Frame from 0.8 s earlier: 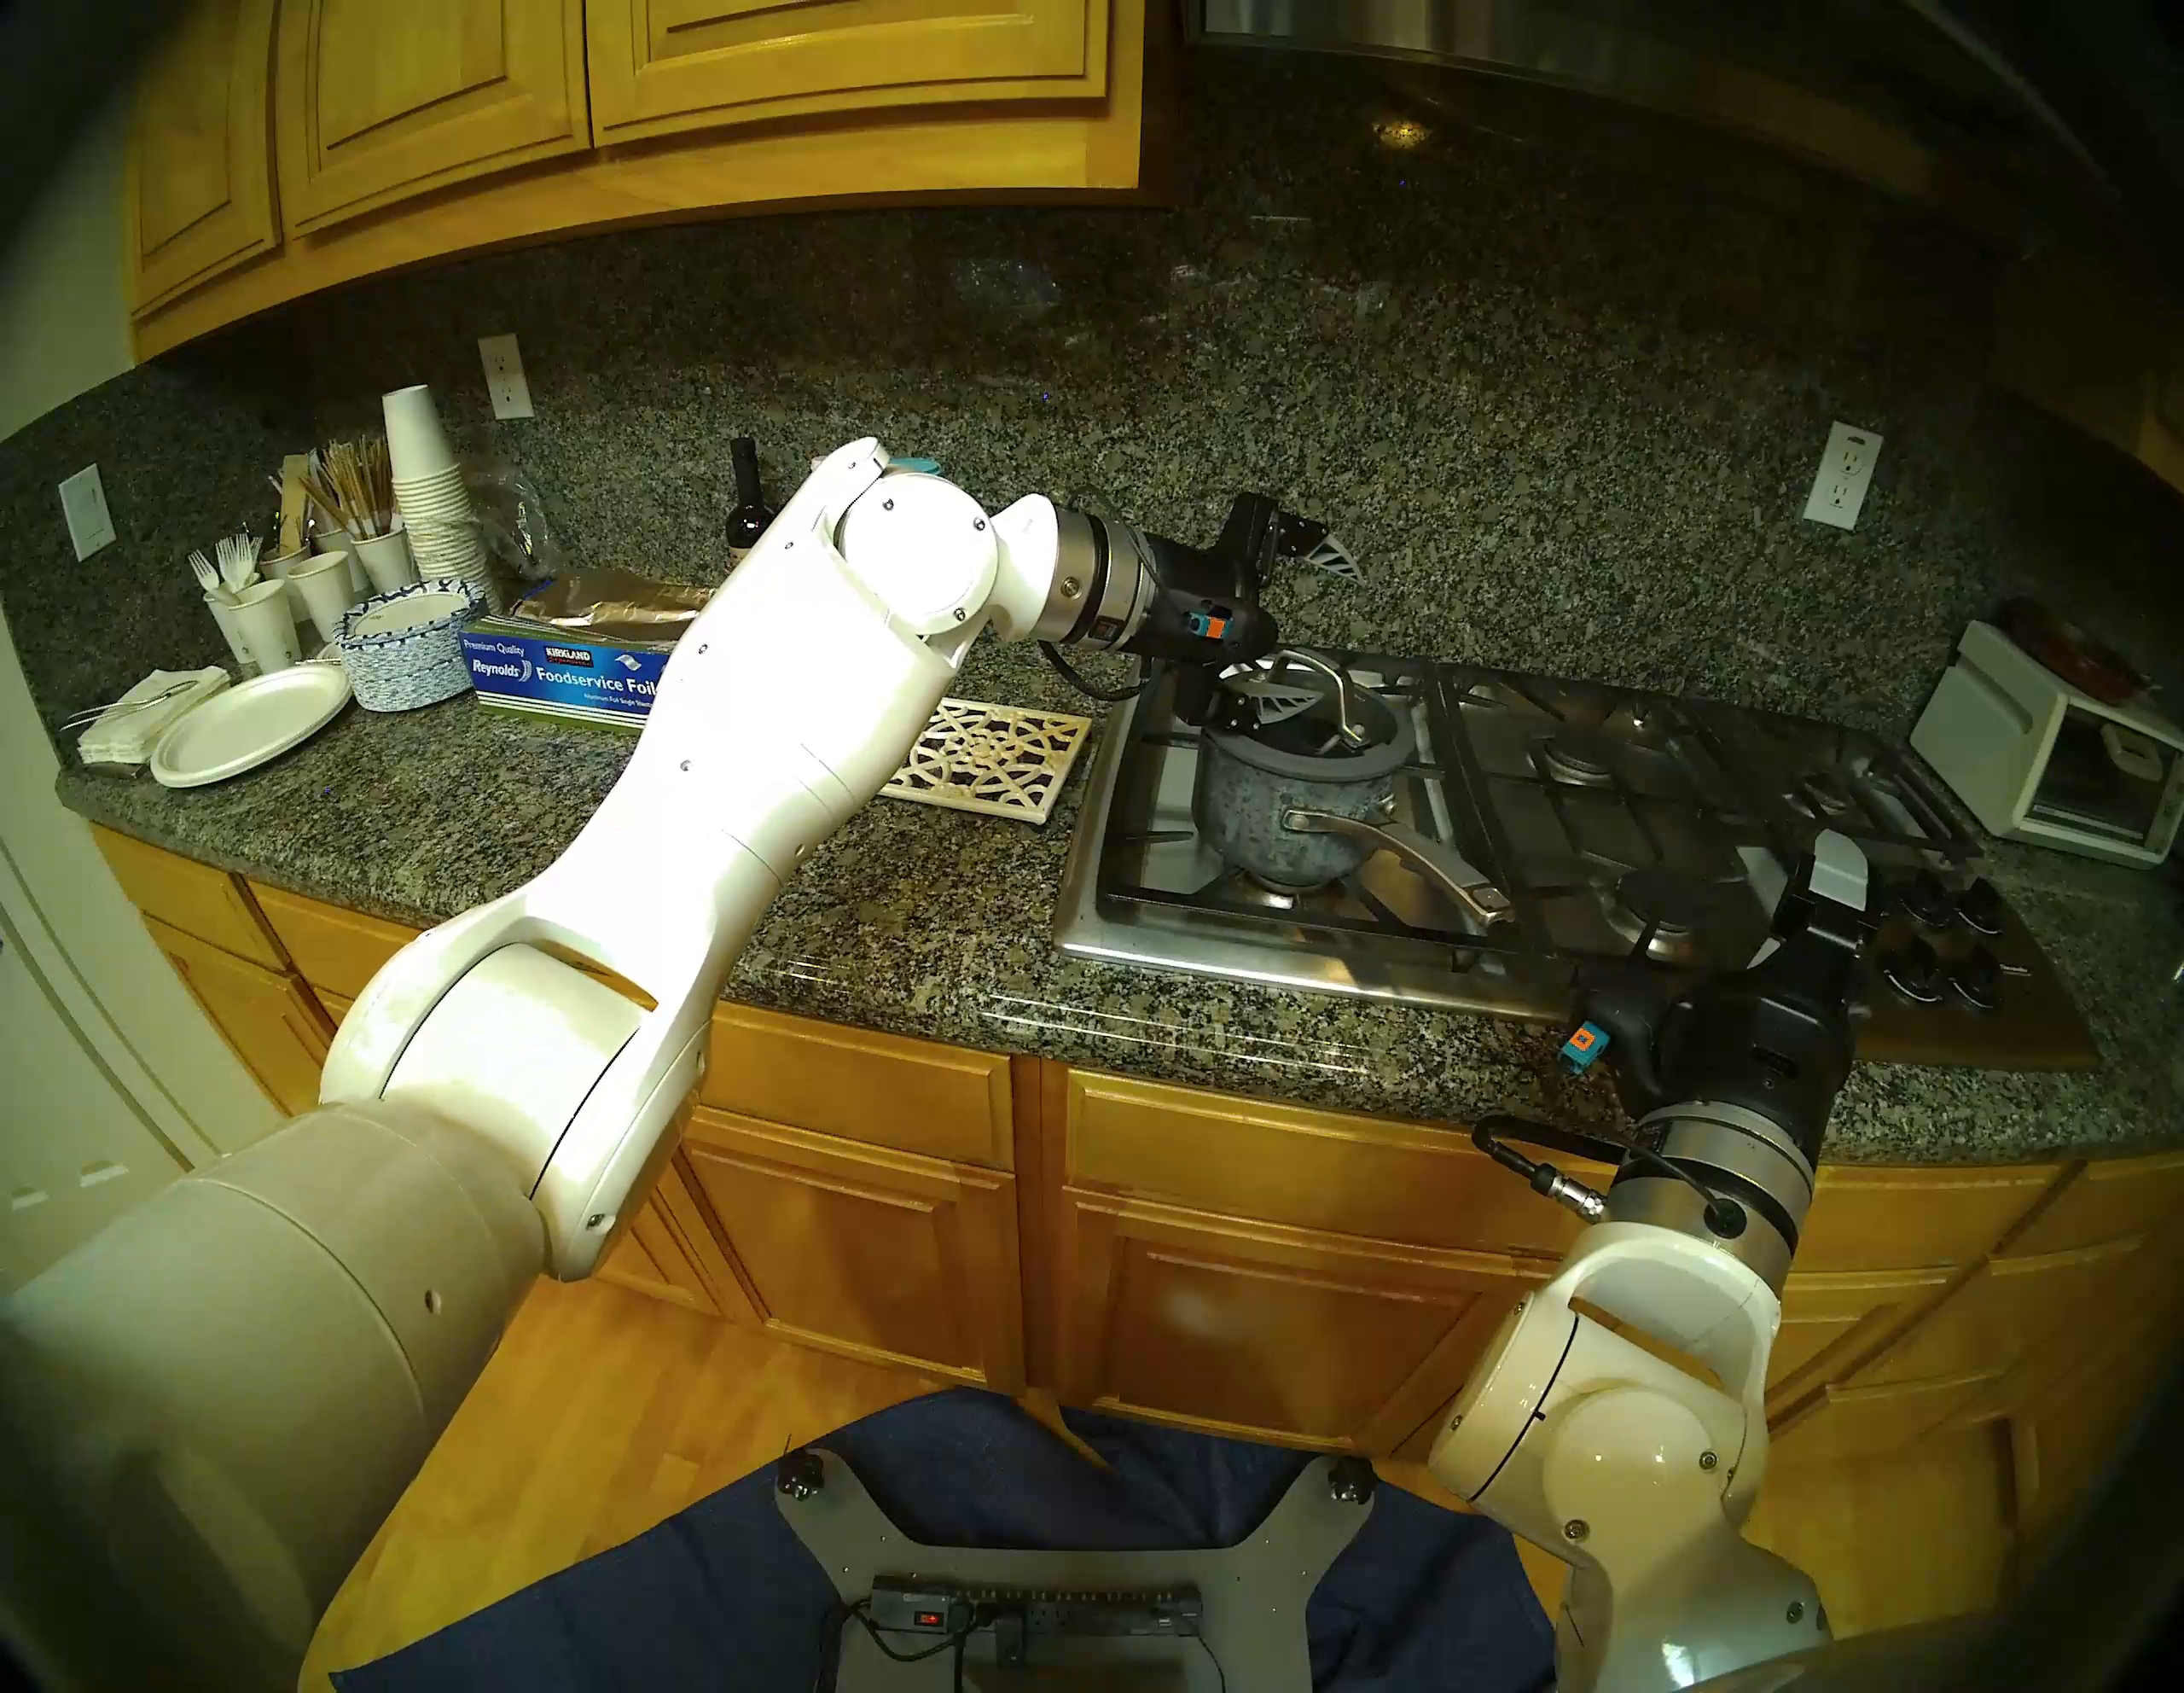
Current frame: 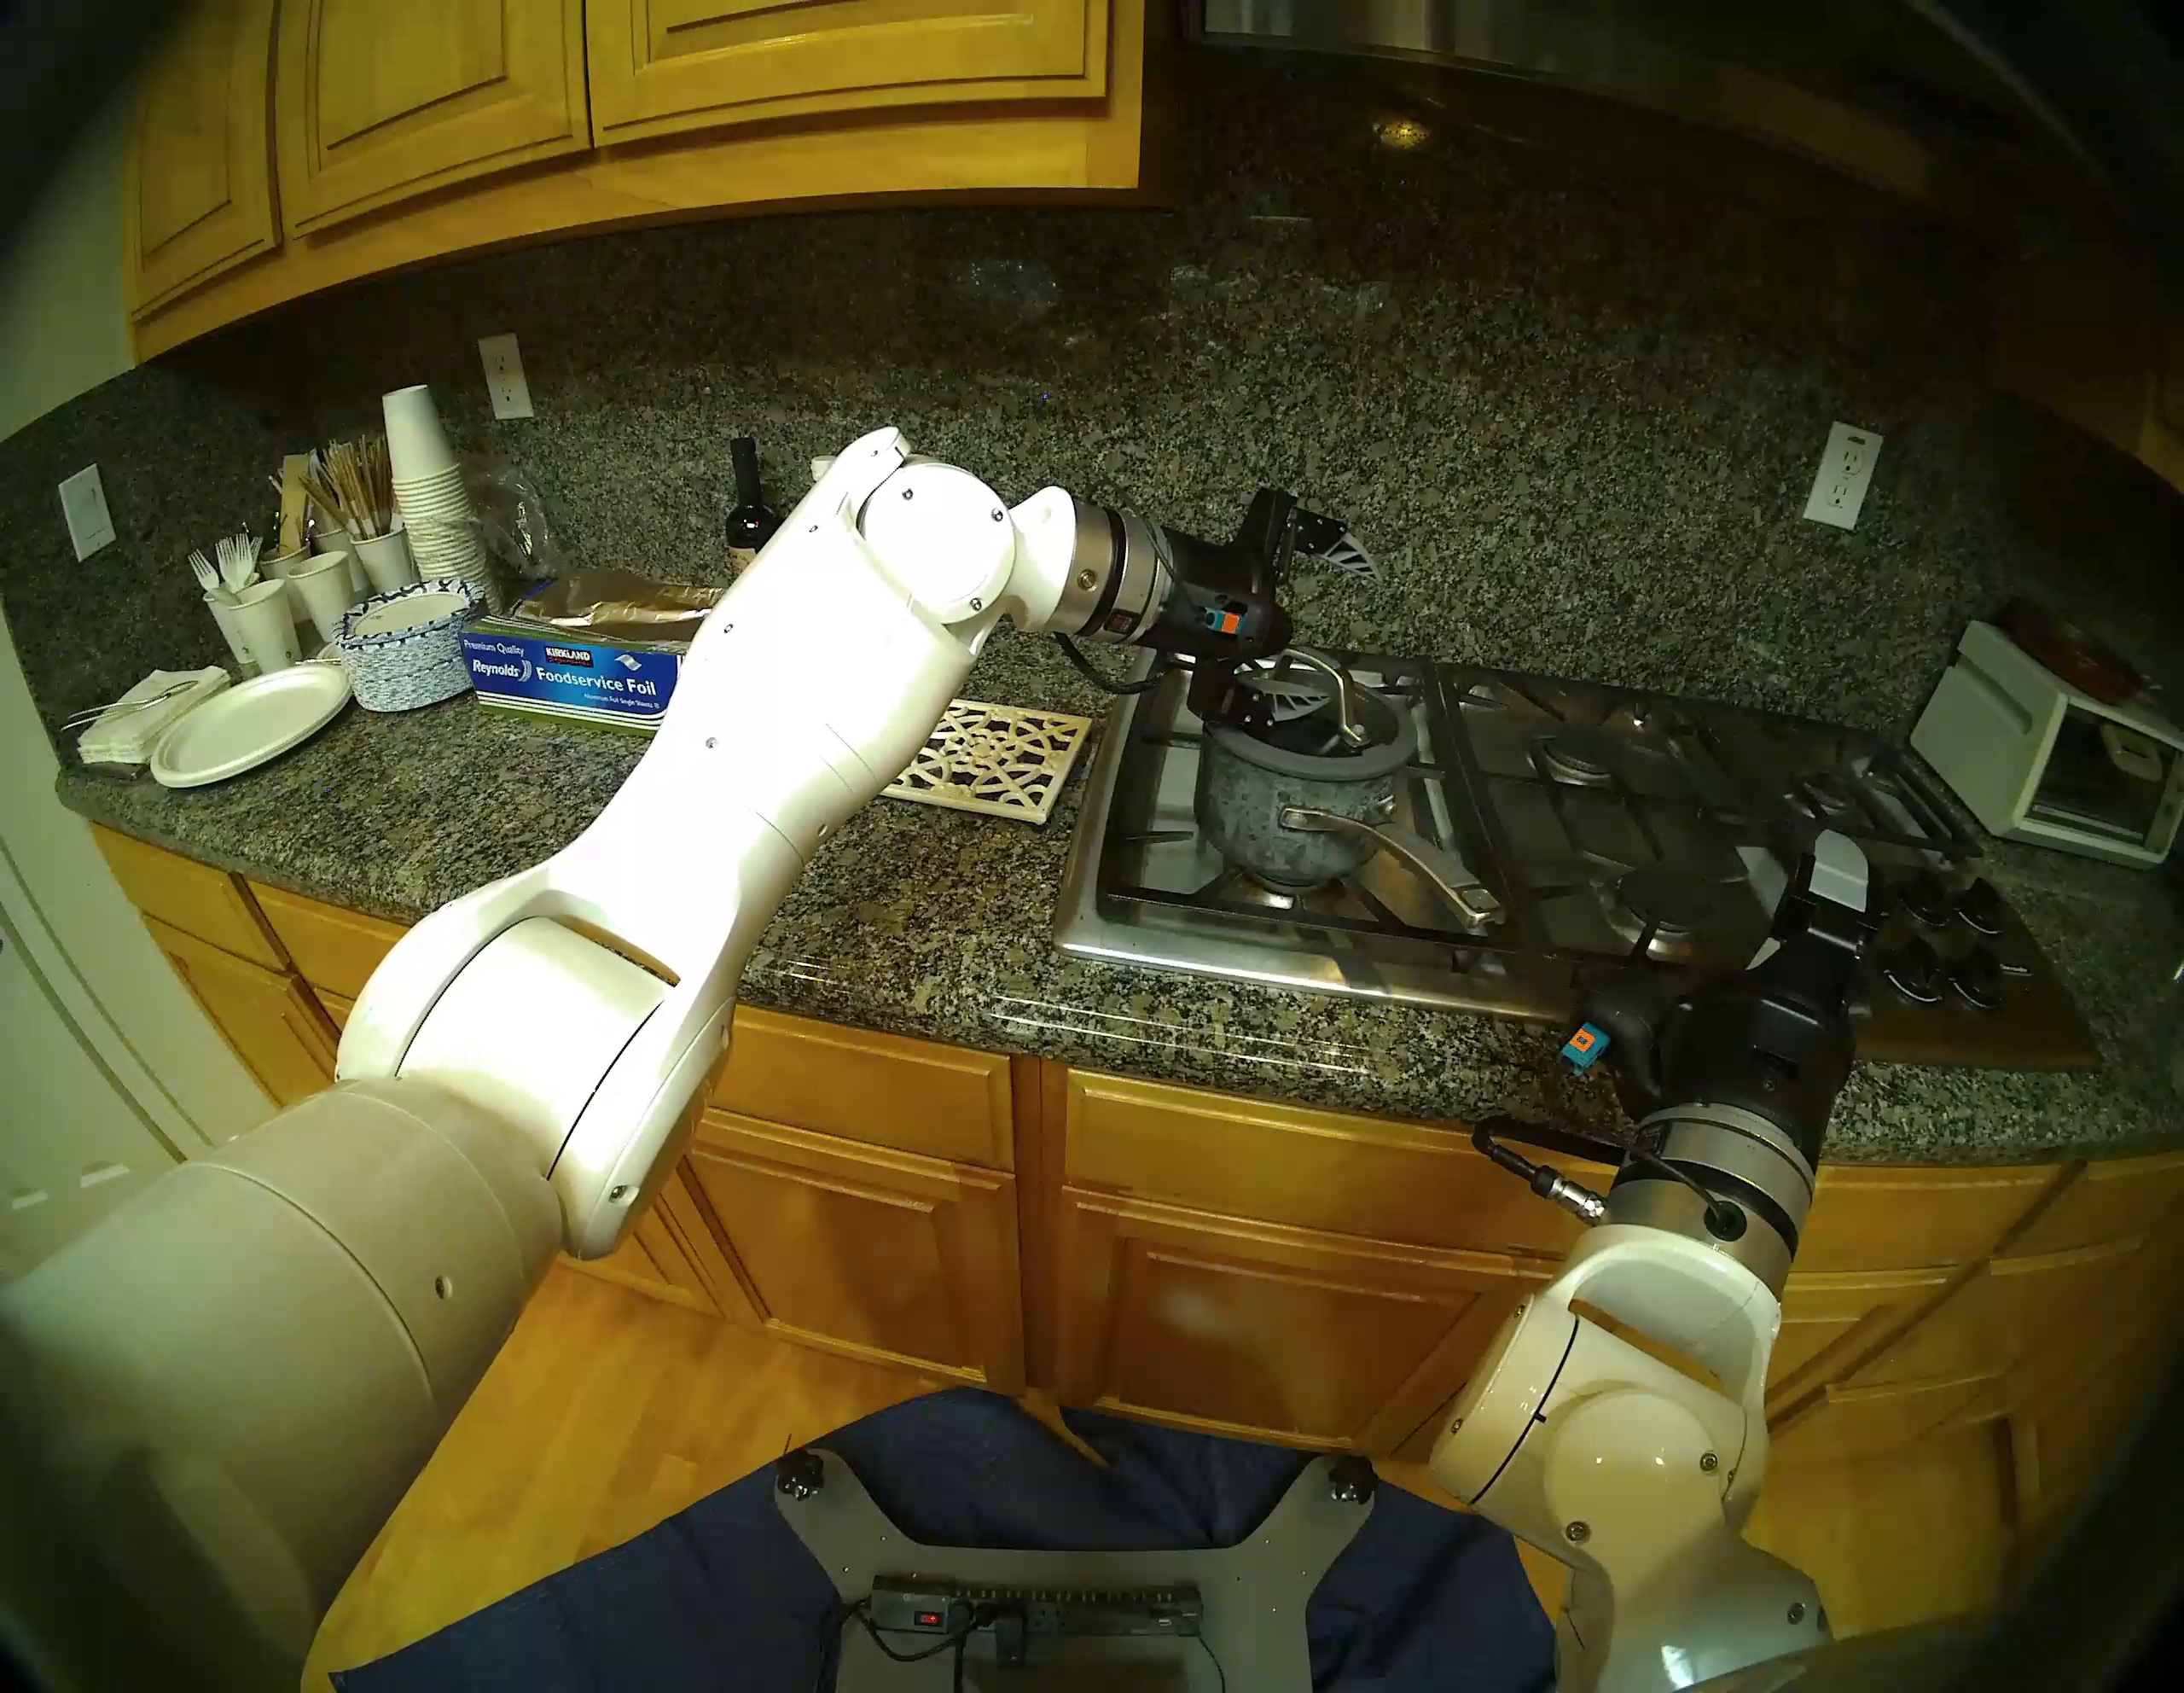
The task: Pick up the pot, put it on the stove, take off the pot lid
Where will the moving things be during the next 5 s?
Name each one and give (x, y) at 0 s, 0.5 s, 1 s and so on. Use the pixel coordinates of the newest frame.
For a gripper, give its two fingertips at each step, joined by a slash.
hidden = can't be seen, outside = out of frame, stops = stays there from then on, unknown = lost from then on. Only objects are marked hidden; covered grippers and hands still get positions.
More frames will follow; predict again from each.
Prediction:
glass pot lid with gray rim: (1310, 713) (1310, 713) (1314, 710) (1314, 690) (1276, 666) (1212, 651) (1149, 635) (1089, 643) (1041, 672) (1009, 715) (992, 735)
robot's left gripper: (1343, 567)/(1300, 681) (1342, 578)/(1307, 670) (1317, 637)/(1315, 641) (1313, 617)/(1311, 622) (1298, 561)/(1296, 565) (1228, 533)/(1227, 538) (1135, 553)/(1134, 558) (1070, 573)/(1069, 577) (1024, 608)/(1024, 613) (998, 647)/(998, 651) (969, 666)/(969, 670)

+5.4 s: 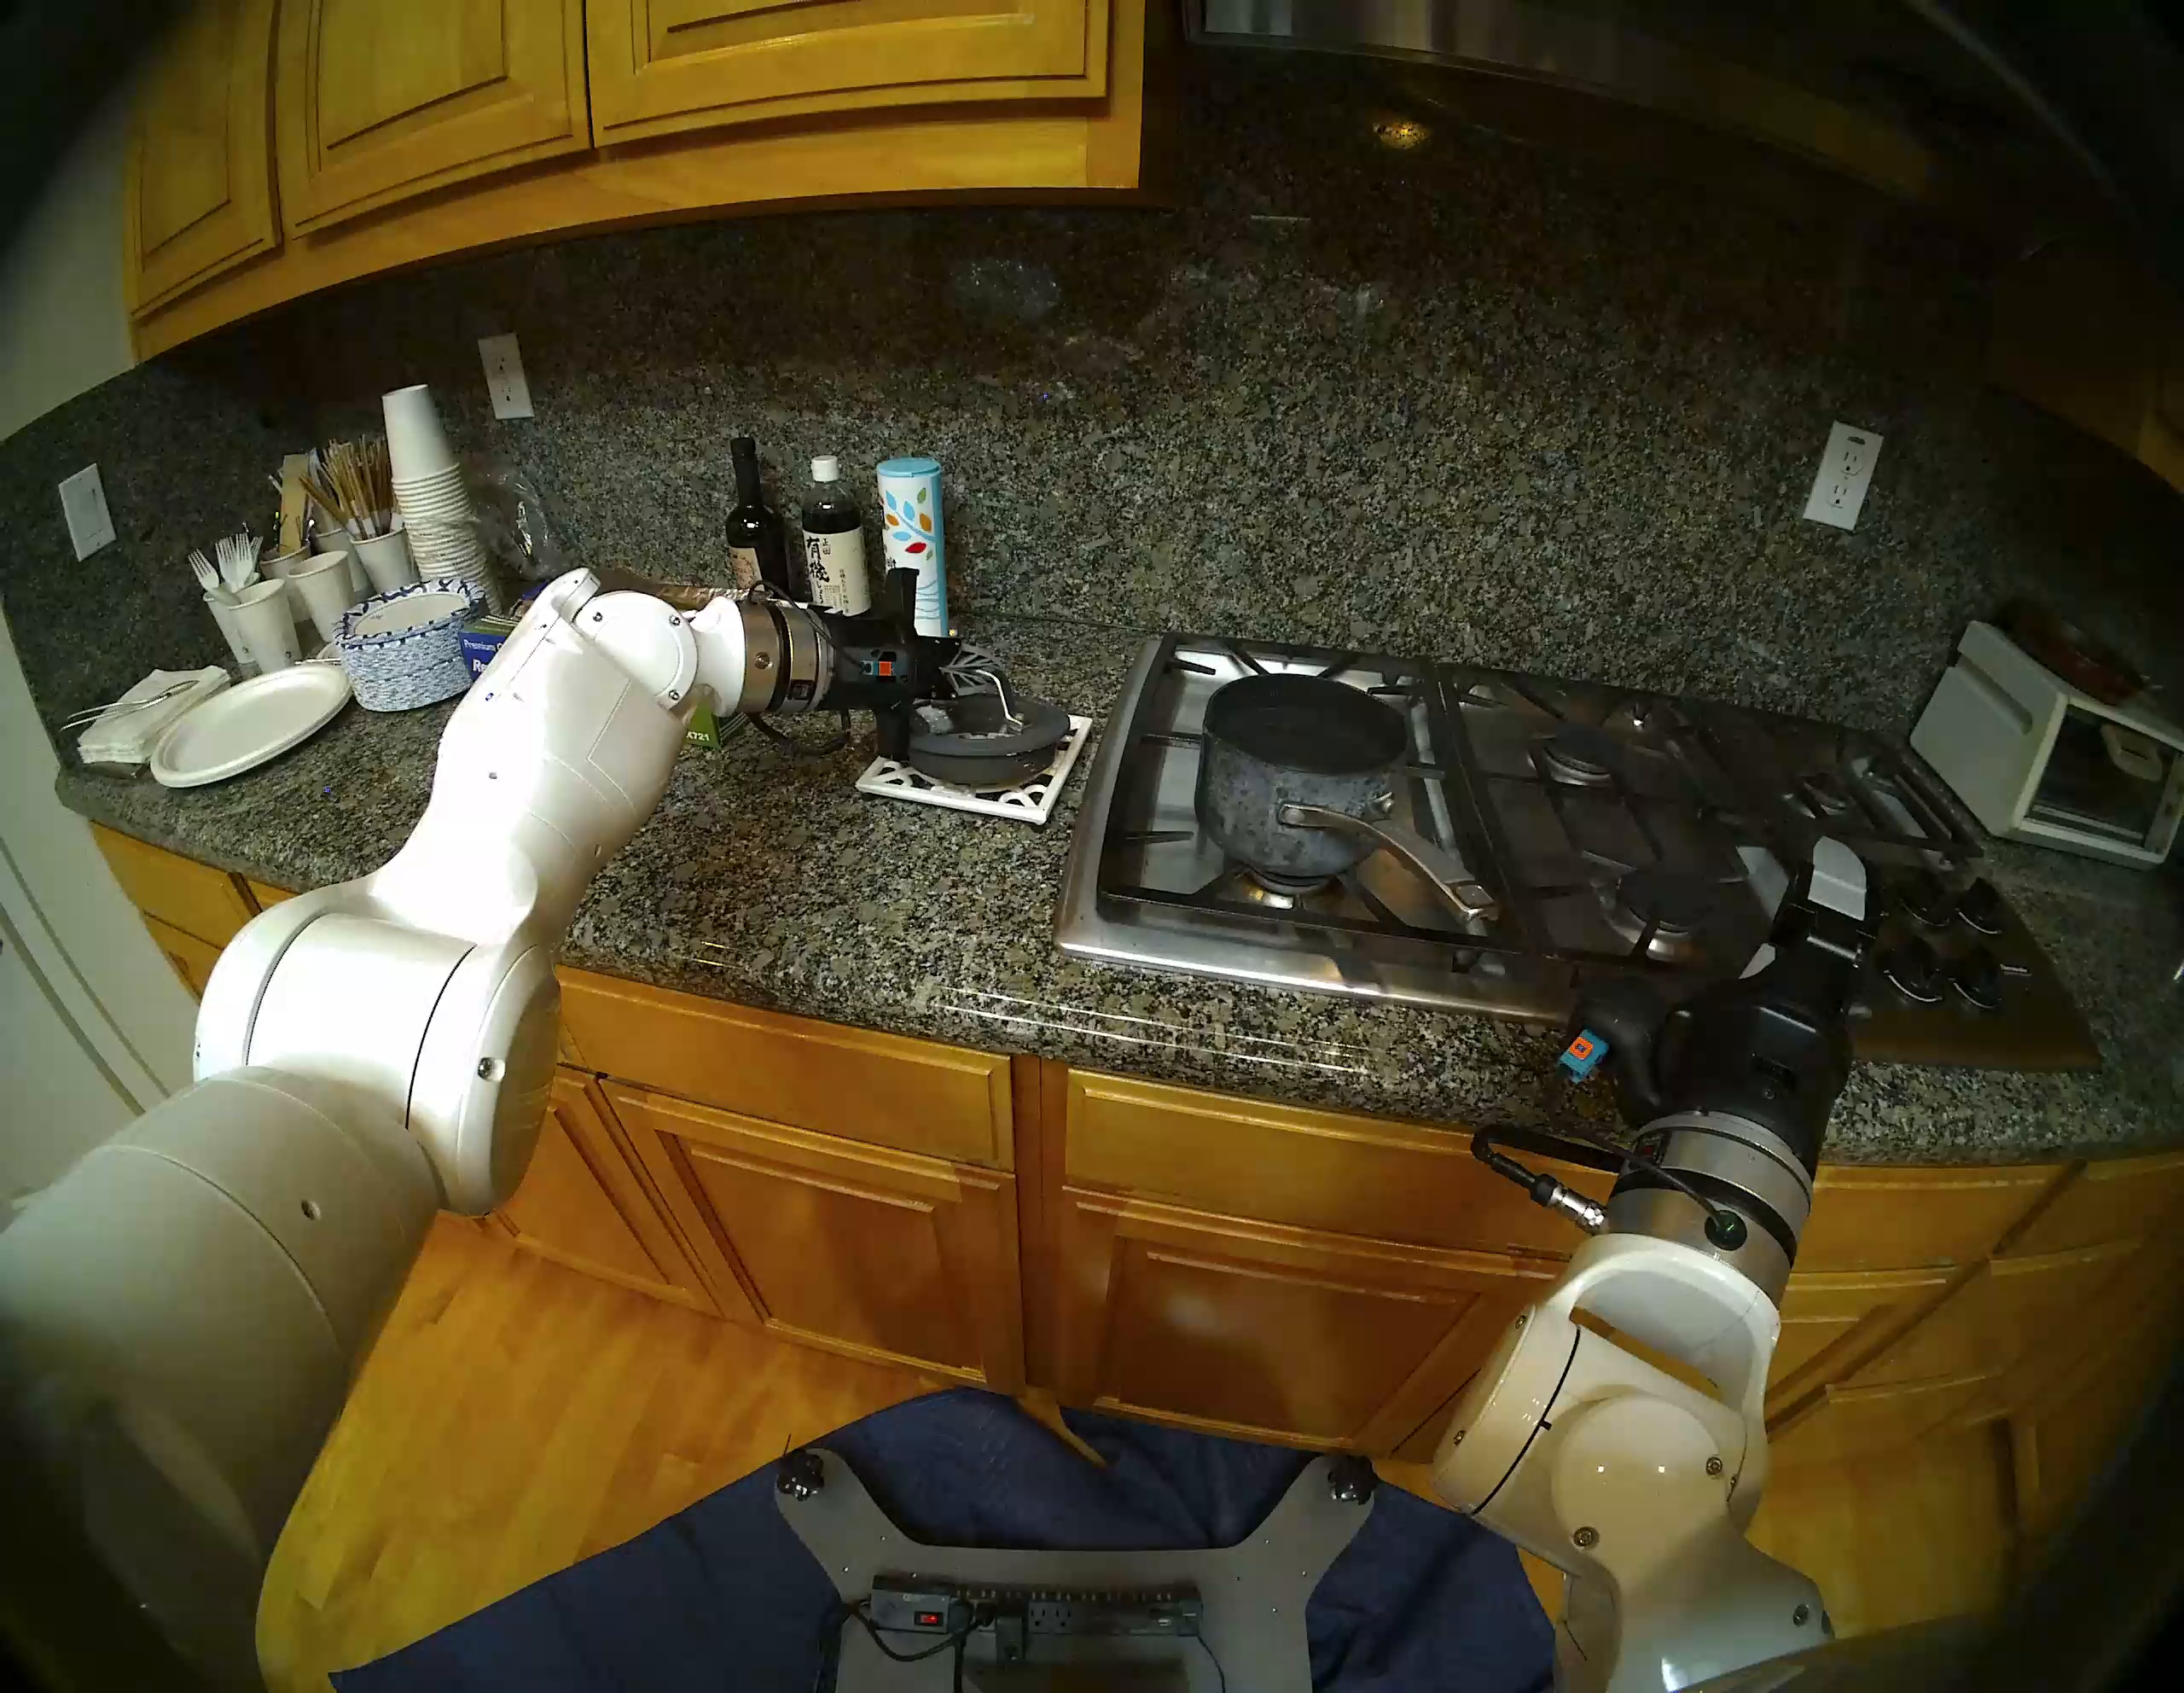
robot's left gripper: (968, 664)/(967, 668) (970, 665)/(970, 668) (965, 671)/(965, 675) (959, 682)/(958, 686) (943, 612)/(946, 699) (940, 614)/(940, 699) (920, 591)/(917, 683) (901, 589)/(895, 684) (907, 618)/(903, 713) (906, 611)/(903, 708) (864, 517)/(867, 623)

